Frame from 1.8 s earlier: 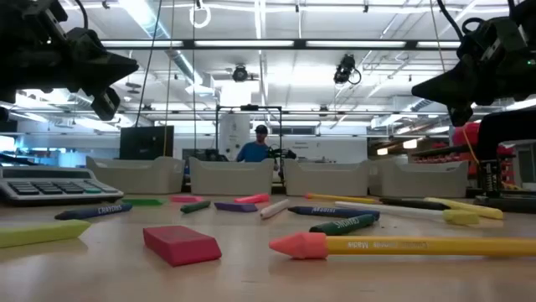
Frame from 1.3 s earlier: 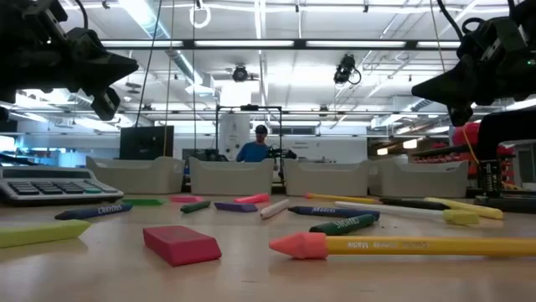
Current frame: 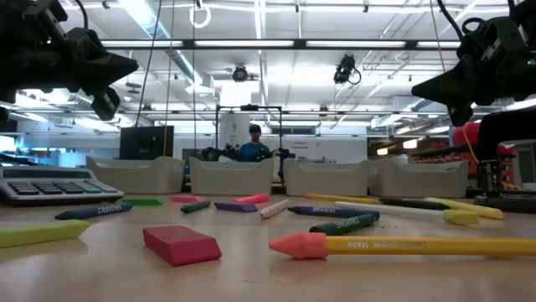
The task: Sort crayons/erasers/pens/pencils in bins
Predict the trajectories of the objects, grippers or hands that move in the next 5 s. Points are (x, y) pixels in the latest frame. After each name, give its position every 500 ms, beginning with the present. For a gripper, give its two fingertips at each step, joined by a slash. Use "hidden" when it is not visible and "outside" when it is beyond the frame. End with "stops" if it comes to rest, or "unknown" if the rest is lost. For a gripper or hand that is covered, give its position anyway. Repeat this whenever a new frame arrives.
small pink eraser: (187, 199) (187, 199) (187, 199) (187, 199) (187, 199) (187, 199) (187, 199) (189, 199) (202, 185) (229, 151) (237, 150)
robot's left gripper: (137, 68)/(136, 66) (143, 58)/(142, 55) (145, 50)/(144, 48) (157, 66)/(156, 63) (203, 116)/(202, 113) (202, 178)/(196, 174) (186, 204)/(175, 207) (190, 205)/(182, 207) (208, 187)/(204, 188) (241, 140)/(240, 142) (234, 152)/(235, 153)
robot's right gripper: (412, 95)/(412, 95) (412, 95)/(412, 95) (412, 95)/(412, 95) (411, 92)/(411, 92) (408, 109)/(409, 109) (406, 125)/(408, 128) (406, 127)/(409, 128) (408, 127)/(412, 128) stops

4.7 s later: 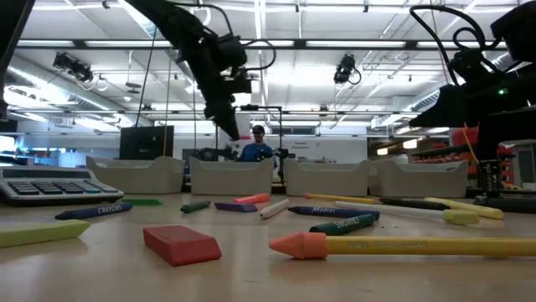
small pink eraser: (240, 138) (235, 158) hidden hidden hidden hidden hidden hidden hidden hidden hidden
green eraser: (142, 202) (142, 202) (142, 202) (142, 202) (142, 202) (142, 202) (142, 202) (142, 202) (152, 196) (198, 165) (235, 143)
robot's left gripper: (239, 138)/(238, 139) (234, 153)/(234, 155) (231, 149)/(230, 152) (212, 147)/(210, 143) (169, 170)/(161, 163) (144, 196)/(135, 195) (142, 205)/(135, 208) (141, 206)/(136, 209) (144, 206)/(141, 208) (180, 176)/(178, 176) (239, 138)/(239, 139)
robot's right gripper: (410, 126)/(415, 126) (410, 126)/(415, 126) (410, 126)/(415, 125) (410, 126)/(415, 125) (410, 125)/(415, 126) (410, 125)/(415, 126) (408, 125)/(413, 127) (409, 128)/(413, 129) (409, 132)/(413, 133) (410, 141)/(414, 142) (410, 141)/(414, 143)

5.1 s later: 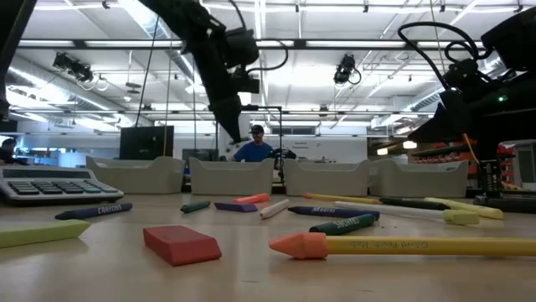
green eraser: (240, 141) (237, 155) (239, 163) hidden hidden hidden hidden hidden hidden hidden hidden
yellow pencil with pink cap: (345, 199) (345, 199) (345, 199) (345, 199) (345, 199) (345, 199) (346, 199) (349, 199) (346, 183) (334, 142) (325, 126)
black pen: (415, 204) (415, 204) (415, 204) (415, 204) (415, 204) (415, 204) (415, 204) (416, 204) (420, 204) (428, 204) (432, 204)
robot's left gripper: (238, 140)/(238, 141) (236, 160)/(236, 162) (239, 156)/(240, 160) (253, 160)/(256, 161) (250, 139)/(254, 138) (242, 130)/(246, 128) (230, 140)/(234, 140) (222, 143)/(226, 144) (222, 143)/(225, 143) (228, 111)/(232, 112) (258, 100)/(262, 100)
robot's right gripper: (410, 141)/(414, 143) (411, 134)/(417, 135) (397, 111)/(404, 111) (361, 132)/(368, 131) (345, 167)/(354, 167) (314, 170)/(322, 172) (303, 191)/(312, 191) (307, 196)/(316, 195) (310, 194)/(312, 194) (309, 118)/(310, 118) (291, 106)/(291, 106)

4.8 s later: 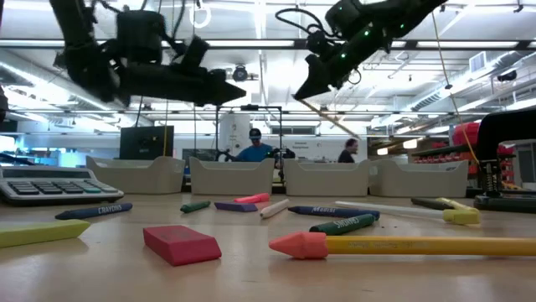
yellow pencil with pink cap: (327, 117) (321, 139) (317, 152) hidden hidden hidden hidden hidden hidden hidden hidden
black pen: (432, 204) (432, 204) (432, 204) (432, 204) (432, 204) (432, 204) (429, 203) (415, 204) (412, 204) (412, 204) (425, 204)
yellow pen: (459, 207) (459, 207) (459, 207) (459, 207) (459, 207) (459, 207) (459, 207) (459, 207) (459, 207) (459, 207) (473, 207)
robot's left gripper: (244, 93)/(248, 93) (266, 100)/(272, 100) (263, 103)/(268, 102) (258, 96)/(263, 95) (255, 95)/(260, 95) (254, 112)/(257, 112) (261, 112)/(263, 113) stops
robot's right gripper: (295, 98)/(296, 98) (285, 119)/(286, 119) (300, 145)/(301, 146) (302, 149)/(304, 151) (311, 149)/(315, 151) (372, 168)/(379, 170) (428, 198)/(437, 196) (409, 186)/(419, 186) (396, 189)/(408, 189) (405, 198)/(416, 198) (404, 210)/(413, 210)

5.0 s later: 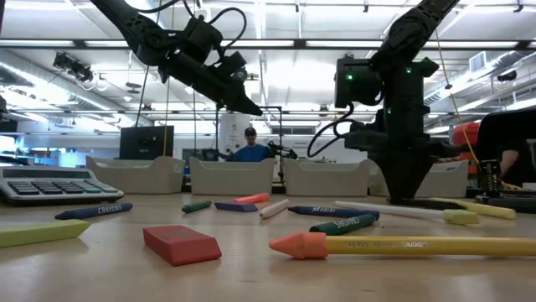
black pen: (425, 204) (407, 184) (397, 159) (406, 142) (414, 151) hidden hidden hidden hidden hidden hidden
yellow pen: (473, 207) (483, 207) (488, 206) stops
robot's left gripper: (260, 113)/(262, 113) (260, 114)/(261, 114) (259, 115)/(260, 115) (260, 115)/(260, 115) (259, 116)/(260, 116) (259, 111)/(261, 111) (263, 88)/(270, 87) (264, 83)/(271, 82) (265, 73)/(273, 72) (265, 74)/(273, 74) (265, 76)/(272, 77)
robot's right gripper: (404, 210)/(413, 210) (404, 206)/(408, 206) (366, 148)/(369, 148) (390, 140)/(391, 139) (393, 149)/(394, 148) (394, 151)/(397, 149) (401, 136)/(406, 137) (412, 135)/(418, 137) (428, 157)/(434, 158) (440, 185)/(448, 184) (453, 204)/(462, 203)

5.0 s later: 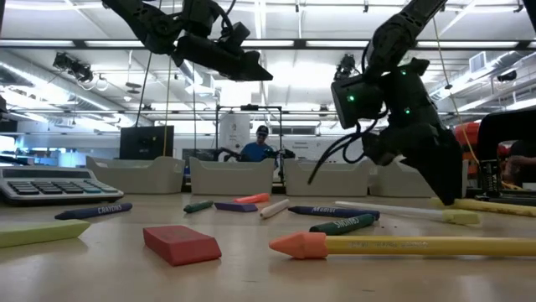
yellow pen: (488, 206) (488, 206) (468, 205) (384, 166) (399, 146) (411, 132) (417, 153) hidden hidden hidden hidden
robot's left gripper: (265, 76)/(272, 77) (265, 76)/(272, 77) (265, 76)/(272, 77) (265, 79)/(272, 80) (264, 82)/(271, 83) (265, 81)/(272, 82) (265, 82)/(271, 84) (263, 87)/(269, 89) (263, 88)/(269, 90) (273, 95)/(278, 93) (267, 113)/(271, 110)
robot's right gripper: (453, 204)/(462, 203) (454, 209)/(459, 208) (425, 203)/(427, 203) (354, 159)/(357, 160) (371, 140)/(373, 140) (396, 129)/(397, 128) (402, 148)/(404, 146) (398, 145)/(405, 142) (348, 125)/(354, 129) (340, 133)/(345, 135) (341, 137)/(345, 137)

